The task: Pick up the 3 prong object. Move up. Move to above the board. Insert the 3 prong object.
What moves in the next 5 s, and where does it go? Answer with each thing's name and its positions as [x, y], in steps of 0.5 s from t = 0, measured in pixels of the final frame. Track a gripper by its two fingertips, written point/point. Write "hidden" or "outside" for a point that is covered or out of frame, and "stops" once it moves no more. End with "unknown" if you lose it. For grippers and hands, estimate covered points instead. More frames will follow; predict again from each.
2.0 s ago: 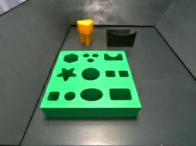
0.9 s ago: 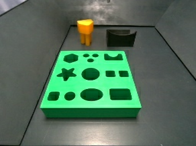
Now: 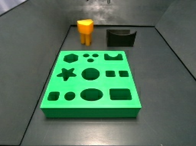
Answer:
orange three-prong peg: [85, 31] [85, 31] [85, 31] [86, 31] [86, 31] [86, 31] [87, 31] [86, 26] [85, 17] [84, 8] [81, 1]
gripper: [108, 3]/[90, 1] [107, 8]/[88, 7] [102, 14]/[83, 15] [95, 20]/[78, 22] [94, 27]/[77, 29] [90, 28]/[82, 29] [91, 28]/[83, 29] [92, 28]/[84, 29] [91, 18]/[83, 19] [88, 5]/[80, 6] outside

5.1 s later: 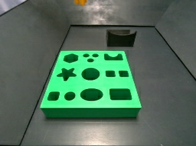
orange three-prong peg: [80, 0] hidden hidden hidden hidden [96, 0] [94, 0] [93, 0] [94, 0] [95, 2] [98, 13]
gripper: outside outside outside outside outside outside outside outside outside outside [108, 5]/[93, 5]

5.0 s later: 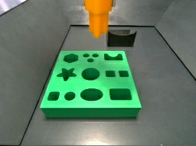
orange three-prong peg: [98, 13] [102, 22] [103, 30] [100, 37] [94, 34] [91, 36] [87, 40] [88, 40] [89, 41] [90, 44] [90, 46]
gripper: [108, 5]/[93, 5] [109, 18]/[96, 19] [108, 26]/[97, 28] [107, 33]/[96, 34] [101, 31]/[89, 32] [98, 33]/[86, 33] [94, 36]/[82, 36] [95, 38]/[83, 38] [96, 38]/[84, 38] [97, 40]/[86, 40] [97, 46]/[86, 46]

